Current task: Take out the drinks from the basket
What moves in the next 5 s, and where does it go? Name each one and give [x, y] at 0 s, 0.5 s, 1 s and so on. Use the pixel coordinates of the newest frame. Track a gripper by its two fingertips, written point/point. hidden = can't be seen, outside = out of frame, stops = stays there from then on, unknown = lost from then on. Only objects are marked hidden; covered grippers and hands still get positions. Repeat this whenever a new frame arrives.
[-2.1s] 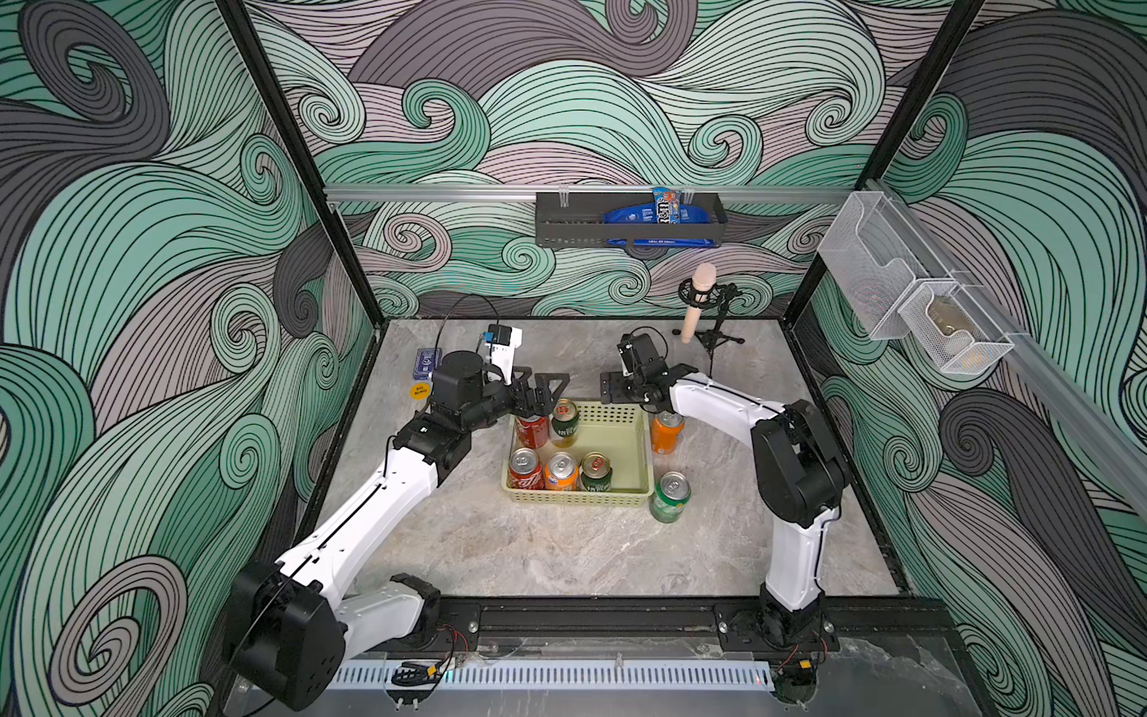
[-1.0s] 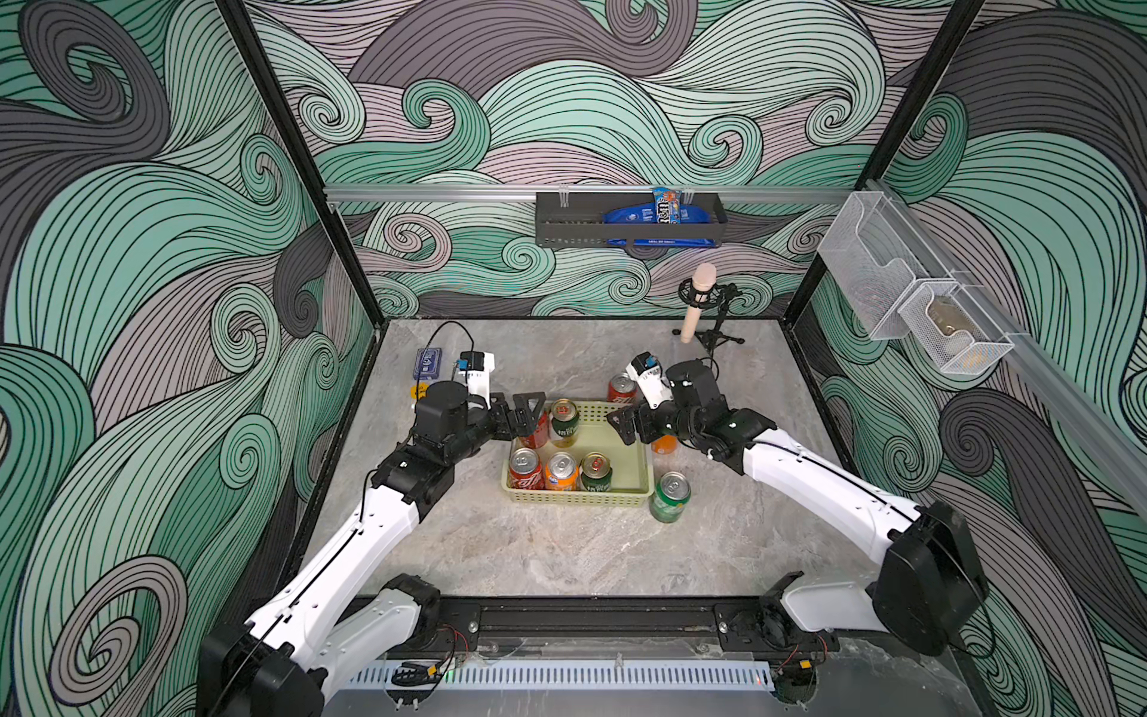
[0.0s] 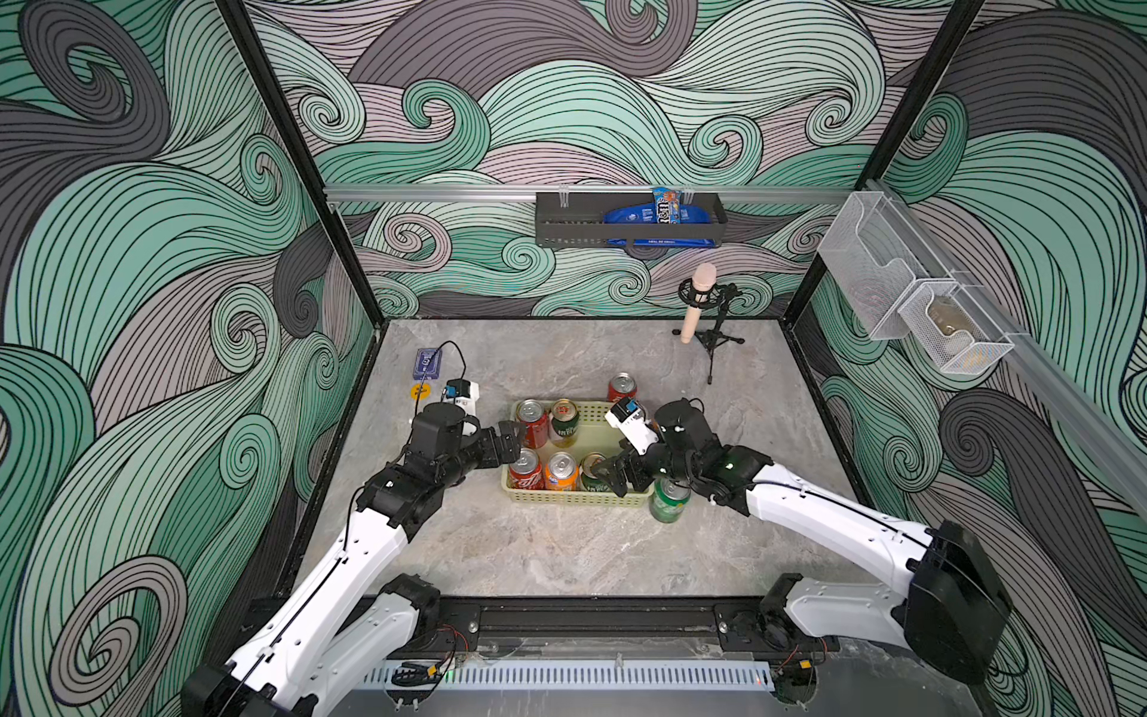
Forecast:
green and gold can: [597, 473] [597, 473] [597, 473] [597, 473] [597, 473] [598, 473] [605, 470] [608, 460] [611, 452] [615, 453] [617, 469]
robot's left gripper: [481, 432]/[524, 427] [481, 434]/[524, 429] [482, 434]/[524, 429] [482, 435]/[525, 430] [483, 435]/[526, 430] [483, 435]/[526, 430] [490, 435]/[530, 429] [507, 430]/[542, 422] [516, 431]/[549, 423] [537, 437]/[569, 432] [532, 436]/[567, 430]

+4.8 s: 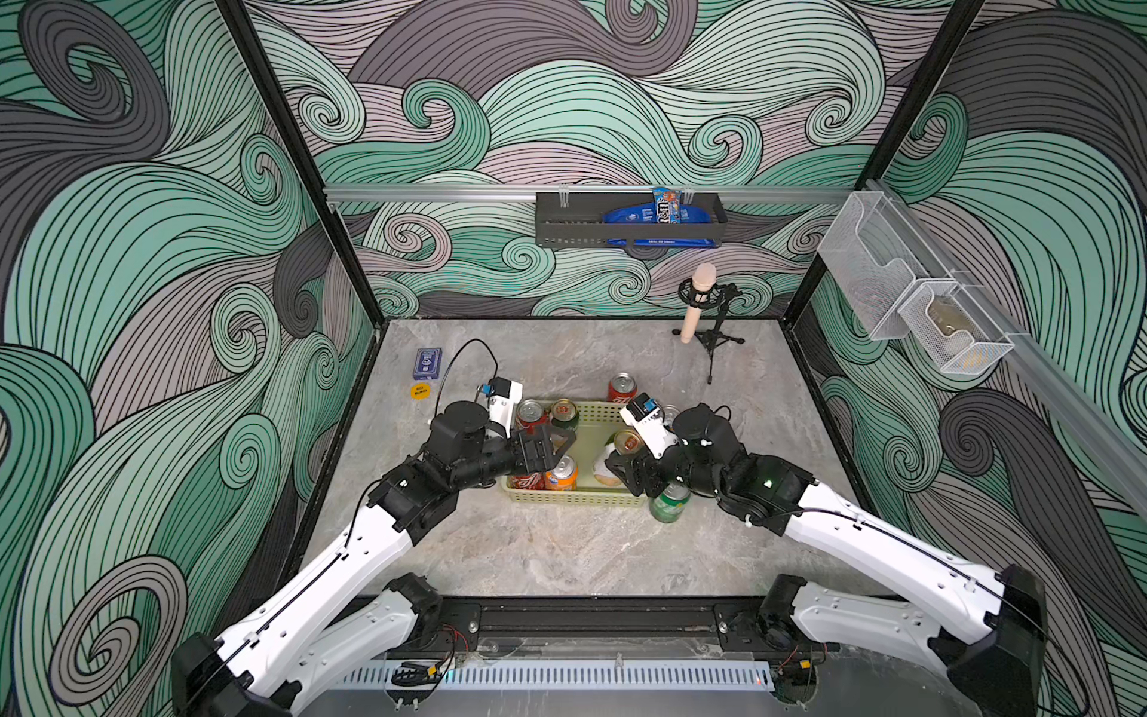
green and gold can: [618, 457] [616, 486] [616, 510] [620, 521] stops
robot's left gripper: [540, 440]/[574, 436] [520, 429]/[555, 422] [504, 423]/[542, 414] [501, 433]/[540, 424] [497, 430]/[537, 421] [494, 431]/[535, 423] [490, 430]/[531, 421] [487, 430]/[528, 421] [480, 403]/[525, 393] [461, 381]/[504, 368] [470, 400]/[509, 388]
robot's right gripper: [606, 464]/[631, 443] [606, 494]/[628, 468] [607, 521]/[627, 494] [608, 528]/[630, 503] [610, 526]/[633, 502] [610, 525]/[634, 501] [612, 529]/[637, 505] [605, 520]/[639, 491] [601, 461]/[639, 441] [579, 422]/[617, 409] [568, 416]/[604, 407]

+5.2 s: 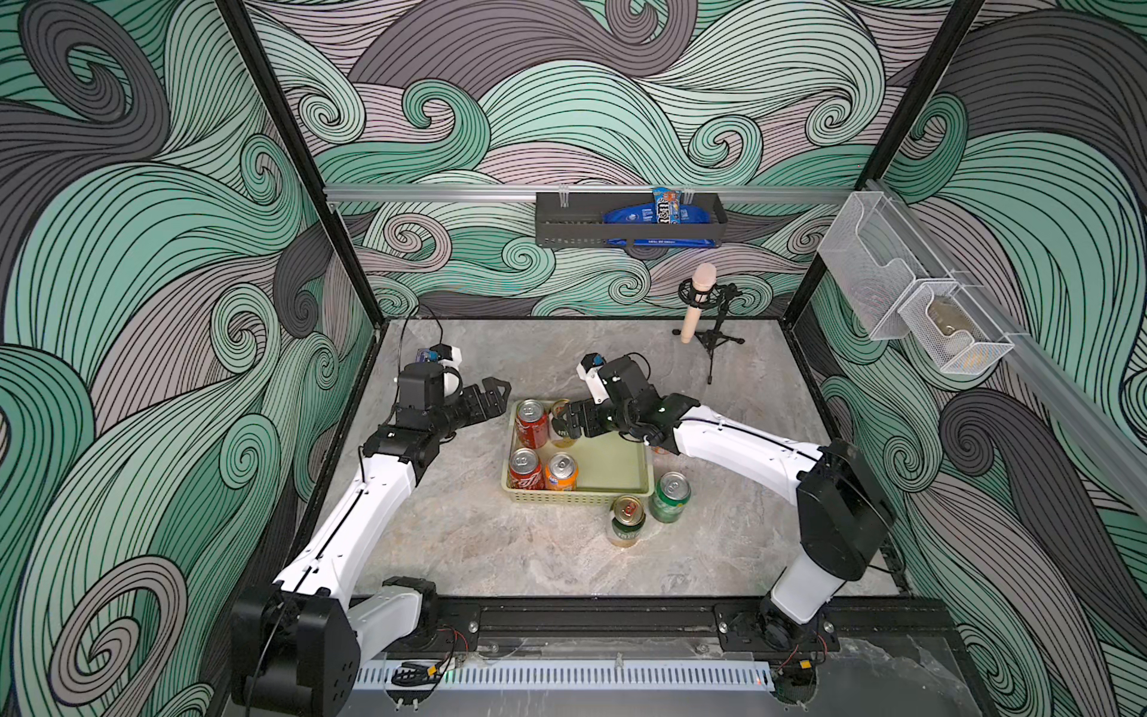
green and gold can: [565, 423] [565, 423] [565, 423] [565, 423] [567, 420] [571, 416] [574, 410] [575, 396] [572, 374] [575, 375] [579, 383]
robot's left gripper: [471, 398]/[509, 386] [472, 398]/[507, 386] [473, 399]/[508, 387] [473, 399]/[508, 387] [477, 398]/[510, 387] [482, 398]/[514, 388] [495, 397]/[522, 390] [506, 396]/[529, 392] [514, 390]/[537, 385] [508, 371]/[538, 364] [504, 372]/[533, 364]
robot's right gripper: [560, 417]/[595, 407] [554, 422]/[588, 410] [550, 423]/[584, 411] [547, 428]/[580, 416] [552, 427]/[579, 416] [561, 428]/[587, 417] [564, 413]/[591, 402] [565, 397]/[593, 386] [559, 378]/[587, 366] [565, 376]/[593, 366] [568, 383]/[595, 374]

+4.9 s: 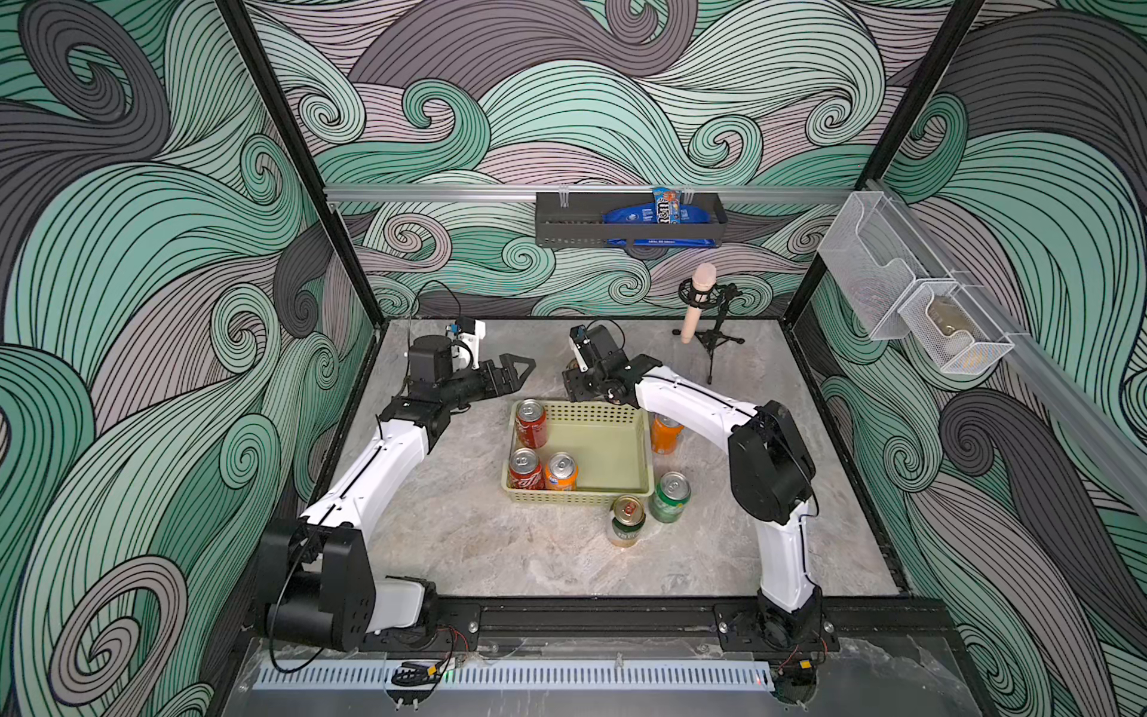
robot's left gripper: [504, 371]/[533, 364] [504, 372]/[534, 365] [503, 372]/[533, 365] [501, 372]/[531, 364] [496, 371]/[527, 364] [483, 393]/[517, 386] [469, 398]/[507, 388] stops
robot's right gripper: [568, 382]/[595, 373] [572, 391]/[599, 383] [570, 391]/[600, 382] [567, 385]/[602, 375] [576, 350]/[618, 337] [579, 414]/[613, 394] [551, 462]/[581, 431] [547, 472]/[577, 442] [544, 482]/[574, 451] stops

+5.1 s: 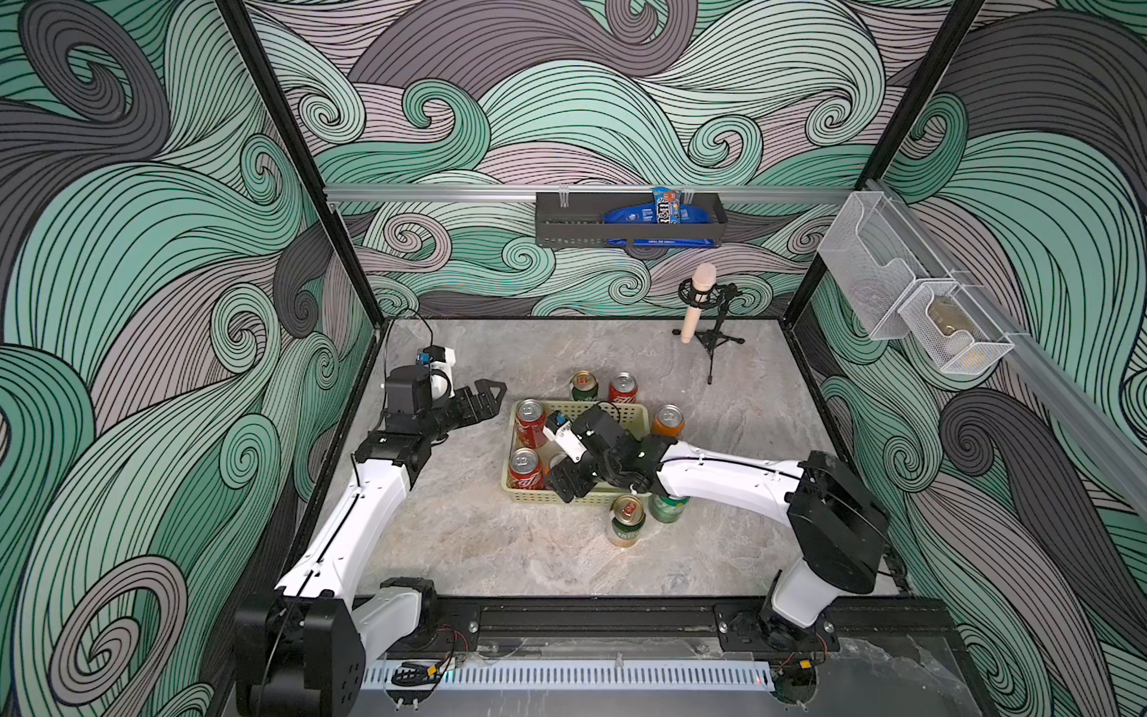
orange soda can: [561, 473] [564, 472] [569, 464] [572, 454] [574, 450] [575, 454] [573, 475] [573, 501] [577, 517] stops
robot's left gripper: [469, 398]/[504, 387] [469, 398]/[504, 387] [474, 395]/[508, 385] [482, 397]/[514, 389] [505, 403]/[537, 399] [501, 406]/[536, 403] [504, 422]/[538, 420] [504, 442]/[537, 439] [491, 439]/[528, 432] stops
robot's right gripper: [545, 483]/[572, 458] [551, 482]/[574, 461] [556, 470]/[580, 450] [560, 457]/[584, 437] [563, 451]/[588, 431] [565, 459]/[590, 437] [564, 484]/[586, 458] [562, 509]/[583, 481] [569, 523]/[589, 495] [563, 527]/[583, 499] [561, 532]/[581, 504]

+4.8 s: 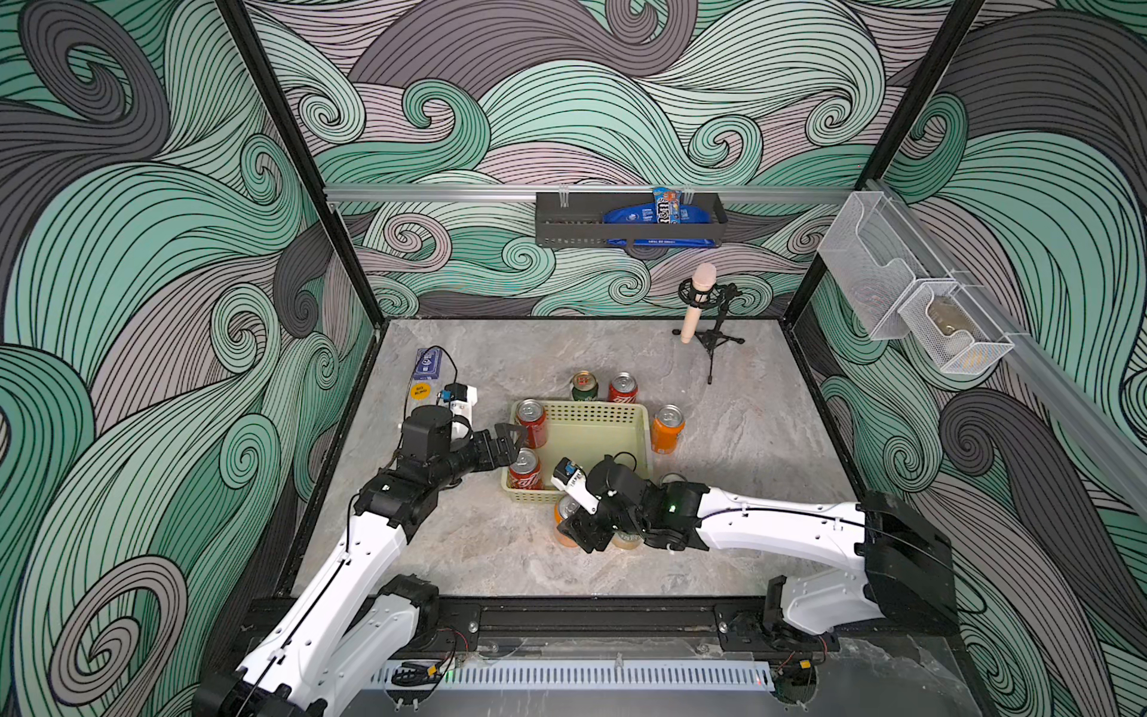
red cola can: [532, 425] [532, 425] [532, 425] [532, 425] [532, 425] [532, 425] [532, 425] [532, 426] [538, 423] [541, 406] [540, 380]
robot's left gripper: [488, 438]/[526, 431] [488, 437]/[526, 431] [482, 436]/[521, 429] [453, 411]/[494, 396] [430, 412]/[470, 392] [433, 413]/[470, 393] [439, 411]/[474, 392] [440, 409]/[475, 391] [446, 408]/[479, 392] [454, 397]/[485, 384] [462, 380]/[489, 366]
robot's right gripper: [560, 529]/[580, 501] [560, 533]/[581, 503] [547, 525]/[574, 488] [538, 422]/[575, 400] [523, 415]/[559, 403] [513, 413]/[548, 402] [513, 420]/[546, 410] [515, 419]/[543, 409] [521, 419]/[549, 409] [523, 394]/[553, 383] [522, 358]/[552, 349]

